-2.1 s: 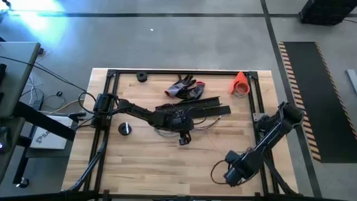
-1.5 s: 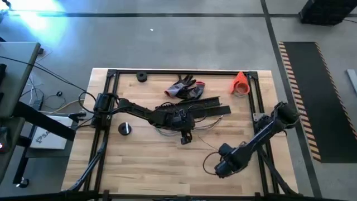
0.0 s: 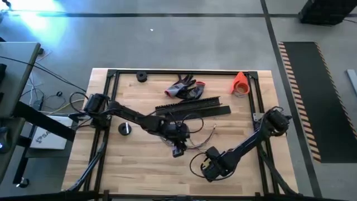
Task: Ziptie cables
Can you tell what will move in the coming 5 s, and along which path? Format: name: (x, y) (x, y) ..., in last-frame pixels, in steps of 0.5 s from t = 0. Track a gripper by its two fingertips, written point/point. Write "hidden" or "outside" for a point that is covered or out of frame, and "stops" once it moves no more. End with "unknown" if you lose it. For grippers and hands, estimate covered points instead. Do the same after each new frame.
thin zip tie: (196, 149) (197, 150) (197, 151) (197, 152) (196, 153) (196, 156) (196, 156) (197, 154) (199, 152) (201, 149) (205, 144)
left gripper: (186, 145)/(186, 141) (186, 144)/(186, 140) (187, 143)/(187, 138) (187, 140)/(187, 134) (187, 135)/(187, 127) (180, 146)/(182, 137) (175, 154)/(180, 142) (176, 153)/(181, 143) (179, 152)/(184, 144) (183, 145)/(187, 139) (189, 132)/(192, 126)
right gripper: (205, 155)/(206, 153) (205, 155)/(207, 153) (206, 156)/(208, 154) (206, 156)/(208, 154) (206, 157)/(208, 155) (207, 163)/(209, 161) (208, 162)/(210, 161) (209, 160)/(211, 159) (210, 159)/(212, 157) (212, 155)/(214, 153) (216, 149)/(218, 147)

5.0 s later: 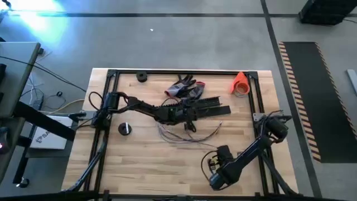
thin zip tie: (205, 144) (202, 141) (201, 141) (200, 140) (200, 142) (199, 143) (195, 146) (193, 149) (194, 149) (194, 149) (191, 146)
left gripper: (189, 132)/(192, 126) (191, 120)/(194, 115) (193, 118)/(195, 113) (189, 119)/(191, 113) (178, 131)/(180, 126) (173, 139)/(174, 135) (176, 137)/(176, 134) (175, 139)/(176, 136) (175, 142)/(175, 139) (175, 144)/(175, 141) (175, 146)/(175, 143)
right gripper: (216, 149)/(218, 147) (213, 145)/(215, 143) (212, 145)/(214, 143) (211, 144)/(213, 142) (211, 146)/(212, 144) (208, 149)/(210, 148) (203, 155)/(205, 153) (201, 160)/(203, 158) (202, 158)/(205, 156) (204, 156)/(207, 154) (201, 154)/(203, 153)

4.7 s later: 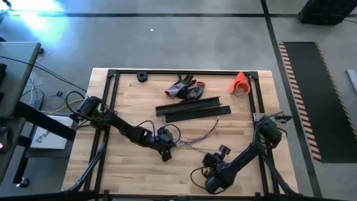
thin zip tie: (194, 149) (190, 144) (185, 139) (178, 139) (177, 137) (179, 137) (172, 141) (165, 146) (162, 147) stops
left gripper: (175, 145)/(175, 142) (175, 146)/(175, 143) (175, 147)/(175, 144) (173, 150)/(173, 146) (174, 146)/(175, 141) (175, 142)/(177, 136) (179, 140)/(181, 134) (183, 138)/(186, 131) (185, 136)/(189, 129) (181, 146)/(182, 139) (178, 142)/(179, 136)
right gripper: (205, 155)/(208, 153) (198, 154)/(200, 153) (190, 153)/(193, 153) (190, 150)/(193, 149) (189, 152)/(193, 151) (187, 154)/(191, 152) (192, 151)/(197, 149) (197, 148)/(202, 146) (202, 146)/(209, 144) (199, 154)/(206, 151) (197, 153)/(204, 150)

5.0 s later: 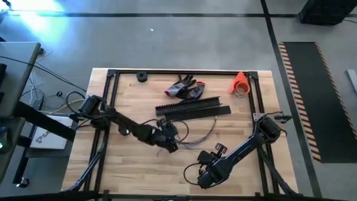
left gripper: (178, 142)/(179, 136) (177, 141)/(179, 135) (177, 141)/(179, 135) (176, 140)/(178, 135) (174, 140)/(177, 136) (173, 141)/(176, 136) (180, 139)/(184, 135) (188, 137)/(191, 132) (190, 137)/(193, 131) (189, 140)/(191, 135) (188, 143)/(189, 140)
right gripper: (197, 153)/(204, 150) (198, 153)/(205, 150) (199, 153)/(206, 150) (200, 153)/(207, 150) (200, 152)/(207, 149) (200, 151)/(207, 149) (201, 151)/(207, 148) (203, 151)/(210, 147) (207, 148)/(213, 144) (207, 146)/(213, 142) (207, 149)/(213, 145)

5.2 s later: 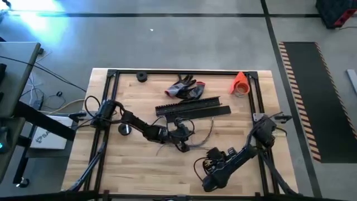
left gripper: (187, 145)/(189, 142) (189, 143)/(190, 141) (189, 143)/(190, 140) (189, 142)/(190, 140) (188, 142)/(189, 139) (188, 142)/(189, 139) (188, 142)/(189, 139) (188, 140)/(190, 137) (189, 138)/(193, 133) (187, 141)/(190, 135) (182, 147)/(183, 142)
right gripper: (207, 151)/(214, 147) (208, 151)/(215, 147) (208, 150)/(215, 147) (207, 152)/(213, 149) (206, 153)/(211, 150) (213, 160)/(217, 157) (220, 150)/(222, 148) (218, 150)/(220, 148) (217, 150)/(219, 149) (216, 155)/(217, 154) (208, 163)/(210, 161)

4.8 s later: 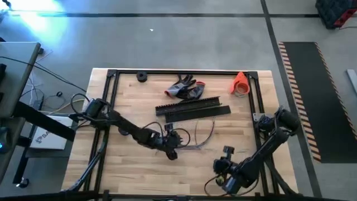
left gripper: (182, 147)/(183, 141) (182, 148)/(184, 143) (176, 146)/(176, 139) (171, 145)/(172, 138) (167, 146)/(169, 140) (167, 146)/(168, 142) (170, 144)/(171, 139) (175, 135)/(176, 129) (179, 129)/(180, 123) (183, 123)/(183, 117) (184, 121)/(184, 115)
right gripper: (214, 162)/(216, 160) (197, 164)/(200, 162) (186, 153)/(189, 151) (182, 149)/(185, 147) (183, 150)/(186, 149) (189, 145)/(193, 143) (188, 146)/(191, 144) (186, 152)/(190, 147) (189, 154)/(194, 148) (192, 156)/(198, 149) (195, 155)/(201, 147)

